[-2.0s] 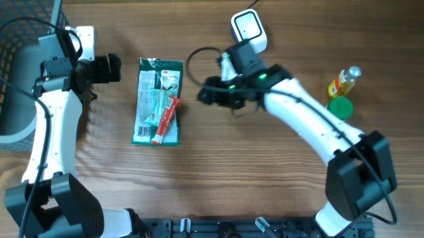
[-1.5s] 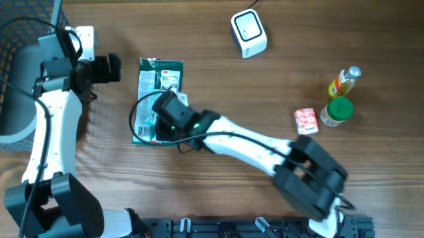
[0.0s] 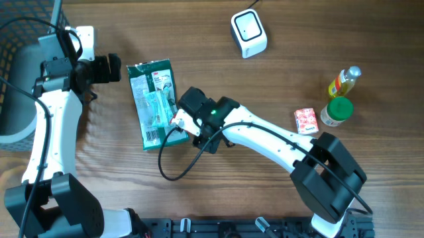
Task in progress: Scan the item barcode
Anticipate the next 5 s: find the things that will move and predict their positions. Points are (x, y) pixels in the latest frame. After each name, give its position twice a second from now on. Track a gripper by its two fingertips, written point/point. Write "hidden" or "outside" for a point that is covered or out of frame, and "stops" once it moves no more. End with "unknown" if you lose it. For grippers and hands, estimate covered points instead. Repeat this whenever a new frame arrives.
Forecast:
red stick sachet: (196, 135) (197, 135) (197, 136) (195, 136) (195, 136) (196, 132) (197, 115) (209, 91) (229, 63) (248, 35) (262, 30)
robot's right gripper: (203, 140)/(204, 138) (200, 147)/(203, 139) (216, 134)/(223, 123) (213, 144)/(220, 134) (210, 143)/(215, 134) (211, 143)/(215, 137) (214, 132)/(215, 131) (240, 79)/(240, 78) (263, 42)/(264, 41) (276, 35)/(277, 34) (276, 42)/(276, 41)

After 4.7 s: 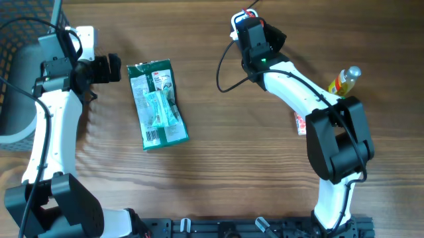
red stick sachet: (256, 23) (265, 34) (268, 36) (279, 63) (292, 96) (300, 116) stops
robot's right gripper: (277, 34)/(277, 33) (277, 46)/(277, 45) (282, 49)/(282, 48) (294, 118)/(295, 118) (298, 125)/(312, 124) (238, 109)/(258, 110) (192, 125)/(219, 119) (192, 125)/(219, 119) (189, 120)/(215, 114) (179, 94)/(198, 90) (176, 111)/(187, 108)

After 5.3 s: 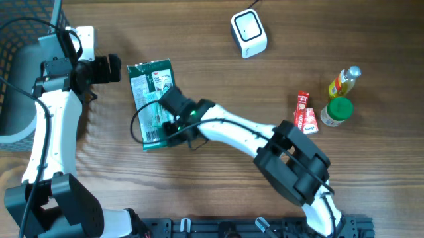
small light teal packet: (161, 108) (161, 108) (161, 108) (161, 108) (160, 109) (156, 110) (156, 110) (156, 110) (156, 110) (165, 97) (202, 124)
robot's right gripper: (165, 140)/(176, 137) (174, 107)/(186, 104) (177, 134)/(188, 132) (166, 141)/(178, 137) (175, 133)/(187, 130) (161, 144)/(174, 140) (152, 97)/(165, 94) (159, 100)/(167, 99) (157, 104)/(165, 104) (172, 90)/(172, 90) (206, 120)/(211, 122)

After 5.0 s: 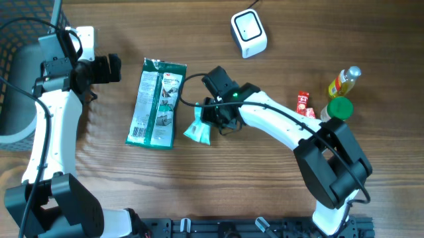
robot's right gripper: (206, 120)/(211, 122) (207, 114)/(207, 114) (189, 140)/(190, 140) (201, 111)/(202, 111) (216, 125)/(216, 125) (204, 113)/(204, 113) (198, 119)/(198, 119) (197, 140)/(197, 140) (188, 124)/(189, 124) (190, 124)/(194, 123) (215, 96)/(221, 96)

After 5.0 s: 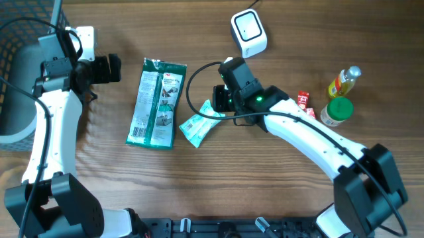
small light teal packet: (201, 124) (200, 123) (200, 122) (200, 121) (201, 122) (202, 107) (231, 50) (243, 31) (251, 22) (252, 39) (257, 95)
robot's right gripper: (215, 96)/(221, 96) (215, 121)/(218, 121) (209, 114)/(221, 112) (212, 118)/(226, 117) (209, 120)/(214, 120) (212, 103)/(213, 103) (244, 45)/(245, 44) (253, 6)/(254, 6) (255, 27)/(255, 27) (253, 38)/(253, 37) (259, 106)/(260, 104)

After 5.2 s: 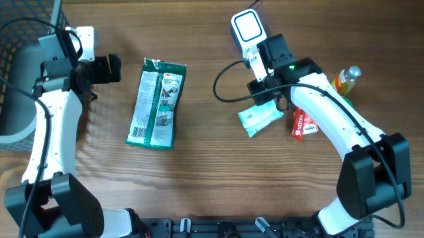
large green 3M package: (157, 104) (157, 104) (157, 104) (161, 105) (184, 110) (188, 111) (188, 111) (187, 111) (188, 111) (194, 112) (198, 113)
robot's right gripper: (253, 93)/(267, 86) (242, 110)/(246, 110) (242, 110)/(250, 111) (151, 105)/(161, 102) (182, 119)/(192, 116) (201, 115)/(223, 108) (193, 115)/(221, 104) (192, 121)/(217, 112) (190, 122)/(204, 118) (196, 119)/(197, 119) (211, 121)/(213, 121)

